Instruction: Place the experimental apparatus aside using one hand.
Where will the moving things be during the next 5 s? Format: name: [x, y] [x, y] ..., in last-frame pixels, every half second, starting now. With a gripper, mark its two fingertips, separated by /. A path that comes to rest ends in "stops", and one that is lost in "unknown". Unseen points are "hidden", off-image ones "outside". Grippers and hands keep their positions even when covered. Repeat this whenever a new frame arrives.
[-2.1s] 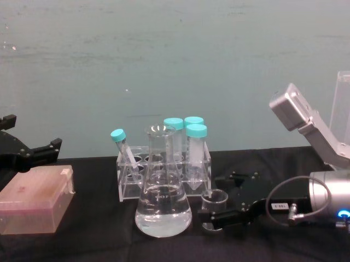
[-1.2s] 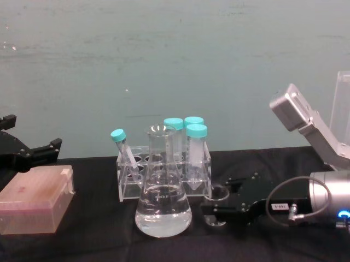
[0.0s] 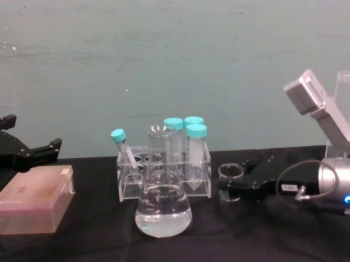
small glass beaker: [230, 182] [254, 156] [270, 144] [282, 141] [285, 147] [295, 150] [301, 150] [309, 147] [308, 150] stops
robot's right gripper: [220, 181]/[230, 168] [242, 154]/[254, 145] [259, 141]/[273, 133] [272, 137]/[287, 131] [275, 142]/[291, 138] [284, 145]/[301, 141] [291, 144]/[308, 141] [299, 142]/[316, 139] [298, 144]/[315, 141] stops

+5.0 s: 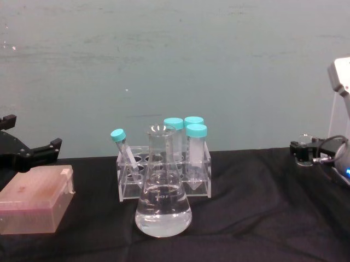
small glass beaker: [306, 151] [306, 151] [307, 161] stops
robot's right gripper: [295, 145]/[313, 141] [295, 145]/[313, 141] [291, 145]/[317, 140] [286, 147]/[323, 139] [286, 147]/[323, 139] [284, 123]/[322, 116] [265, 114]/[302, 103] [250, 124]/[285, 109] [233, 137]/[262, 118] [216, 144]/[240, 122] [205, 147]/[227, 123]

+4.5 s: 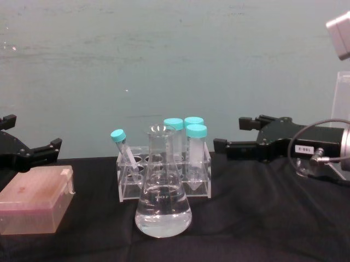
robot's right gripper: [216, 144]/[240, 122] [205, 147]/[227, 123] [196, 150]/[215, 126] [187, 154]/[204, 132] [174, 154]/[191, 130] [163, 151]/[181, 129] [157, 149]/[175, 128] [152, 150]/[170, 129] [147, 150]/[165, 130] [143, 153]/[163, 133] [141, 154]/[161, 134]

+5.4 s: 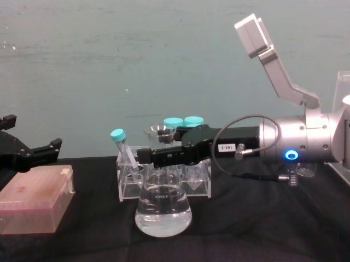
conical flask with clear liquid: [163, 186] [163, 186] [163, 186] [163, 184] [165, 179] [168, 173] [181, 166] [213, 159] [247, 150] [275, 143] [296, 142]
robot's right gripper: [139, 154]/[159, 135] [139, 154]/[159, 135] [139, 153]/[158, 135] [143, 149]/[154, 139] [144, 149]/[153, 140] [149, 134]/[158, 126] [163, 126]/[173, 118] [200, 121]/[210, 115] [234, 108]/[245, 103] [265, 106]/[276, 102] [286, 105]/[299, 101]

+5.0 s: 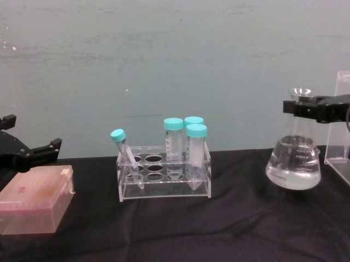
conical flask with clear liquid: [296, 142] [294, 147] [298, 143] [310, 143] [324, 145] [332, 149] [328, 153] [324, 157] [322, 158] stops
robot's right gripper: [286, 105]/[299, 101] [285, 108]/[300, 104] [290, 100]/[307, 97] [296, 106]/[315, 102] [318, 107]/[337, 103] [322, 110]/[341, 107] [316, 115]/[336, 112] [313, 119]/[332, 117] [310, 121]/[328, 118] stops

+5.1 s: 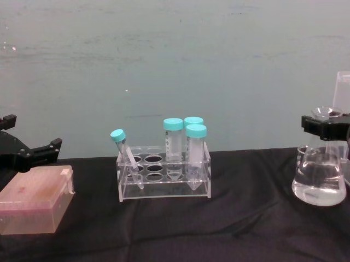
robot's right gripper: [307, 121]/[330, 117] [298, 123]/[339, 116] [298, 123]/[339, 116] [301, 121]/[342, 113] [300, 109]/[342, 98] [295, 95]/[336, 81] [288, 92]/[327, 74] [305, 107]/[340, 88] [322, 123]/outside [324, 128]/outside [324, 128]/outside

